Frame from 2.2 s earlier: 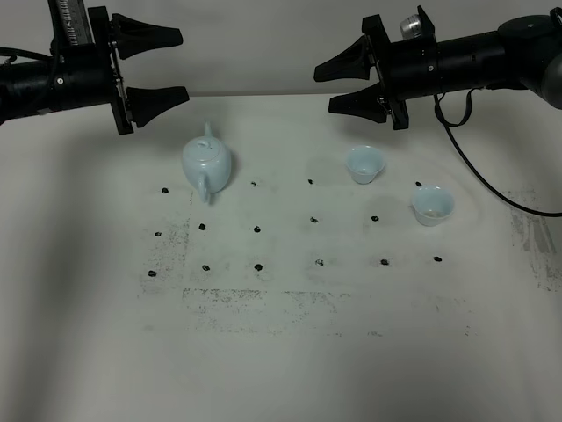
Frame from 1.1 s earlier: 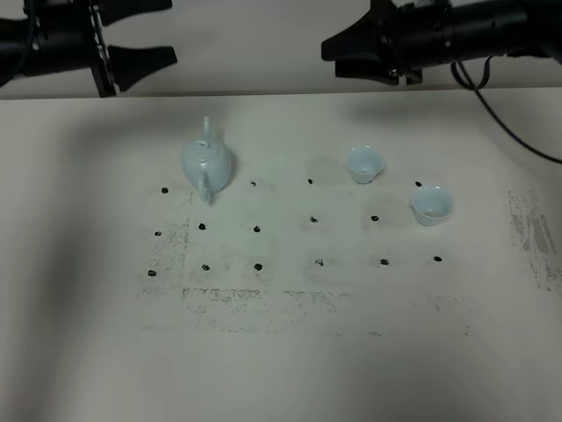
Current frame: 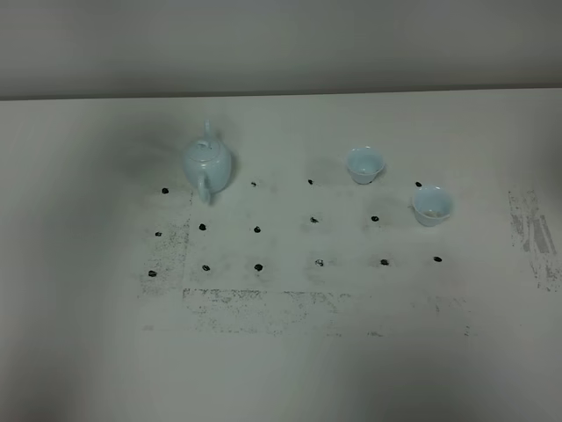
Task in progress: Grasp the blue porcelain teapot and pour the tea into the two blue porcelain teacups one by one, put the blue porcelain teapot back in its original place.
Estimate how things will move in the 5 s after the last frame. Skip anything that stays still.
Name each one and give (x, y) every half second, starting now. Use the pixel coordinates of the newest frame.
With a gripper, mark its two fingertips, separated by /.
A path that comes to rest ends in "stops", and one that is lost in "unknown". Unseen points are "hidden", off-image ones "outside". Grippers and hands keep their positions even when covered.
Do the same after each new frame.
left gripper: outside outside outside outside outside outside outside outside (215, 142)/(233, 167) (227, 195)/(266, 218) (221, 188)/(260, 210)

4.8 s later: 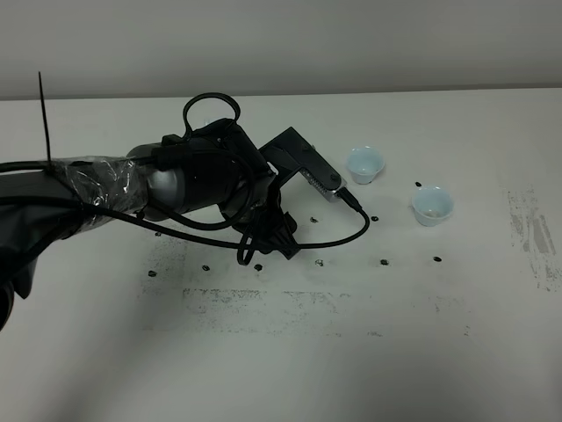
left gripper: (227, 193)/(266, 216) (212, 183)/(252, 202) (208, 188)/(250, 205) (205, 196)/(249, 212) (203, 200)/(248, 216) (201, 202)/(245, 217) (197, 196)/(240, 213) (192, 191)/(234, 210) (193, 192)/(235, 211) (193, 192)/(235, 208) (189, 192)/(230, 205)

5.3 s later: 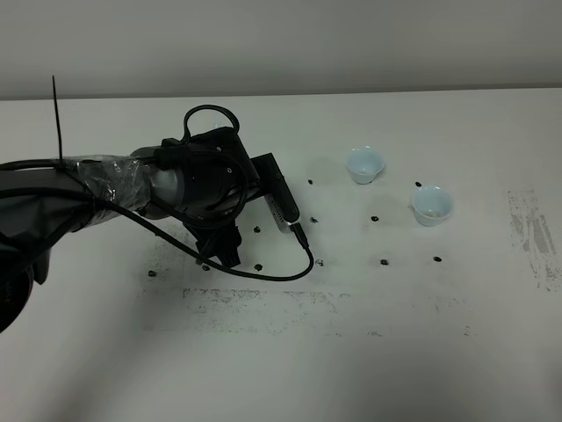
left gripper: (184, 193)/(225, 204) (182, 189)/(222, 200) (184, 192)/(225, 203) (184, 192)/(224, 203) (185, 193)/(225, 203) (179, 192)/(219, 202) (173, 189)/(213, 198) (162, 185)/(202, 201) (145, 181)/(185, 202) (121, 177)/(158, 196) (136, 175)/(170, 193)

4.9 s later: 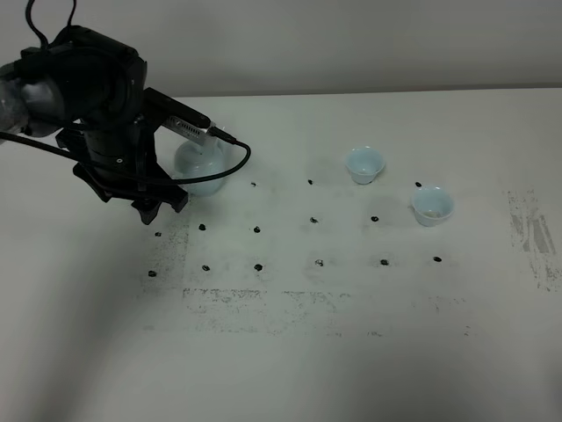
left gripper: (131, 176)/(166, 194) (153, 173)/(183, 189) (168, 170)/(193, 184) (169, 167)/(195, 180) (169, 165)/(195, 179) (169, 166)/(195, 179) (172, 166)/(198, 179) stops

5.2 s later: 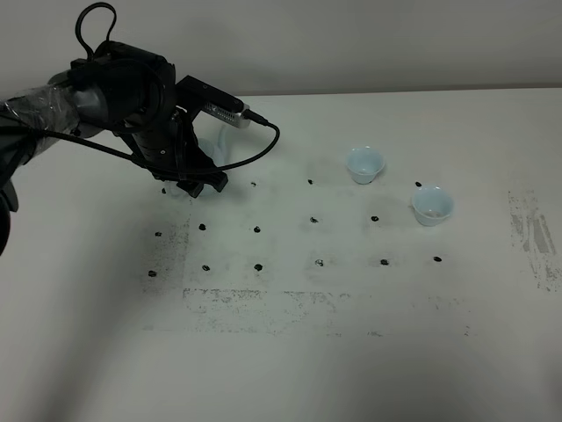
blue porcelain teapot: (202, 164) (202, 164) (202, 164) (202, 164) (202, 164) (200, 163) (197, 161) (203, 161) (215, 160) (235, 137) (272, 127)
left gripper: (175, 164)/(200, 177) (175, 164)/(199, 177) (175, 165)/(197, 177) (176, 168)/(192, 176) (178, 169)/(188, 175) (179, 170)/(185, 173) (176, 168)/(183, 172) (181, 166)/(188, 170) (192, 163)/(198, 167) (209, 139)/(214, 145) (243, 124)/(246, 131)

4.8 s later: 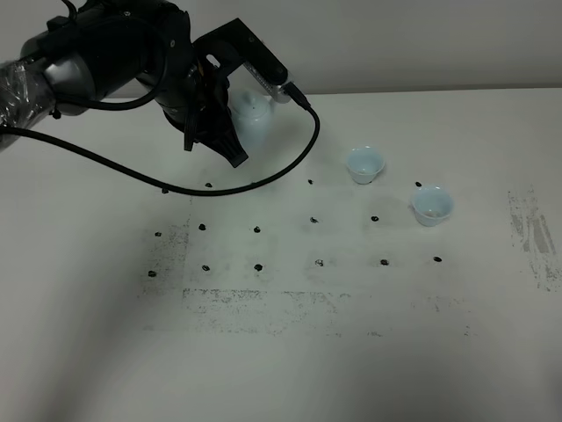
blue porcelain teapot: (248, 120) (298, 134) (326, 133) (351, 139) (365, 145) (365, 148) (375, 150) (376, 151) (380, 156) stops
left gripper: (220, 122)/(224, 128) (268, 126)/(270, 133) (293, 127)/(294, 134) (321, 132)/(321, 139) (336, 136)/(336, 143) (336, 138)/(335, 145) (346, 139)/(344, 147) (348, 138)/(346, 145) (355, 140)/(352, 147) stops

